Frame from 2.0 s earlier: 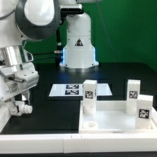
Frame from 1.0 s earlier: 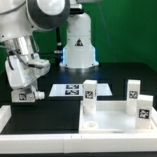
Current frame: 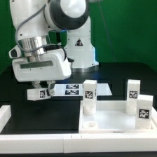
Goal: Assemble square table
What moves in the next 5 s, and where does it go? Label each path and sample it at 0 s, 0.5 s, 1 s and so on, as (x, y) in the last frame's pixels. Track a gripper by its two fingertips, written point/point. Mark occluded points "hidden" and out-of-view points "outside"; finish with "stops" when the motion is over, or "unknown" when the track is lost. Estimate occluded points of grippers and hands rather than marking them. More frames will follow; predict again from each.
white table leg with tags: (40, 94) (43, 95) (47, 96) (48, 97) (48, 97) (48, 97) (48, 97) (48, 97) (48, 97) (47, 96) (44, 77)
gripper: (42, 95)/(49, 95) (42, 95)/(50, 95) (50, 96)/(56, 95) (46, 96)/(59, 95) (46, 92)/(61, 91) (49, 87)/(65, 87) (33, 84)/(50, 84) (33, 91)/(50, 92) (38, 94)/(54, 95) (42, 94)/(49, 95) (39, 75)/(47, 74)

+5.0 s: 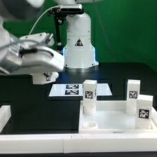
white table leg with tags: (44, 77) (44, 77) (42, 77) (64, 77) (63, 80) (69, 84) (74, 91) (84, 97) (89, 101) (90, 105) (89, 110)
gripper: (39, 75)/(47, 74) (38, 75)/(47, 74) (38, 74)/(48, 73) (59, 73)/(71, 72) (59, 75)/(72, 75) (65, 79)/(78, 79) (71, 88)/(84, 88) (83, 91)/(97, 91) (82, 98)/(95, 98) (84, 98)/(97, 98) (83, 104)/(96, 104)

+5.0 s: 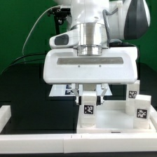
white table leg with tags: (89, 110) (89, 110) (89, 110) (89, 110) (91, 110) (94, 110) (94, 111) (93, 111) (93, 111) (93, 112) (96, 112)
white square tabletop with attached legs: (116, 116) (116, 116) (116, 116) (116, 116) (117, 116) (118, 116) (118, 116) (118, 116) (119, 117) stops
gripper: (83, 104)/(96, 104) (77, 104)/(102, 105) (79, 101)/(109, 99) (75, 106)/(105, 104) (83, 105)/(96, 105) (92, 104)/(98, 107) (93, 104)/(98, 109) (80, 104)/(104, 107) (78, 104)/(108, 102) (86, 103)/(98, 104) (94, 102)/(97, 105)

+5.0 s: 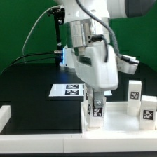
white table leg with tags: (96, 112) (95, 113) (93, 113) (93, 114) (92, 113) (95, 113) (94, 114) stops
gripper: (94, 102)/(97, 105) (90, 102)/(99, 107) (83, 104)/(108, 106) (84, 105)/(107, 105) (91, 103)/(100, 106) (99, 103)/(101, 107) (90, 103)/(113, 107) (81, 105)/(111, 105) (83, 106)/(102, 105) (86, 104)/(96, 107) (90, 103)/(92, 107)

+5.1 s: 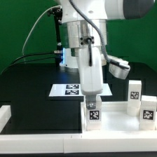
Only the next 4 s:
white table leg with tags: (94, 114) (94, 114) (94, 114) (94, 114) (93, 114) (95, 113) (93, 113) (92, 113) (90, 113)
gripper: (91, 103)/(91, 107) (83, 102)/(95, 108) (80, 103)/(105, 106) (85, 106)/(109, 106) (90, 106)/(101, 108) (99, 105)/(101, 108) (101, 105)/(98, 109) (98, 106)/(92, 110) (104, 90)/(92, 97)

